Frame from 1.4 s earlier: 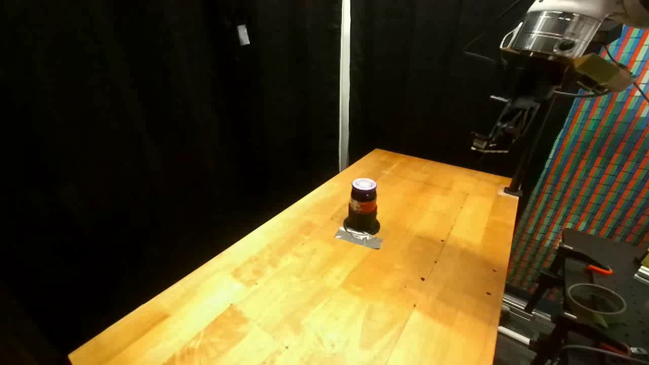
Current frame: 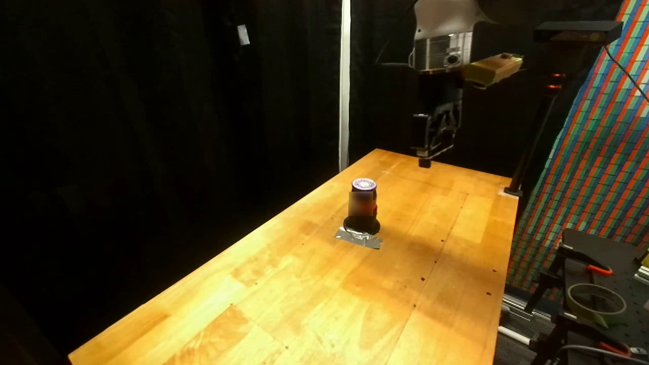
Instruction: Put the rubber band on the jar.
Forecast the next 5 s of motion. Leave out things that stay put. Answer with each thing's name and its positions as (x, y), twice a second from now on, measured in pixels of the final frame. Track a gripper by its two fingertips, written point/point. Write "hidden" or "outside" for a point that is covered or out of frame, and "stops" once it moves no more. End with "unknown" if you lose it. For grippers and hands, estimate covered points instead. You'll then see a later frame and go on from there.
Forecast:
thin rubber band: (434, 153) (406, 161) (377, 170) (351, 178) (356, 182) (361, 186) (365, 189) (369, 192) (367, 197) stops
gripper: (448, 151)/(429, 165) (390, 158)/(369, 172) (363, 168)/(342, 181) (364, 175)/(345, 188) (370, 182)/(351, 194) (374, 186)/(356, 197) (382, 191)/(363, 201) (389, 194)/(369, 204) (389, 197)/(371, 204) (383, 204)/(377, 206) (381, 201)/(379, 202)

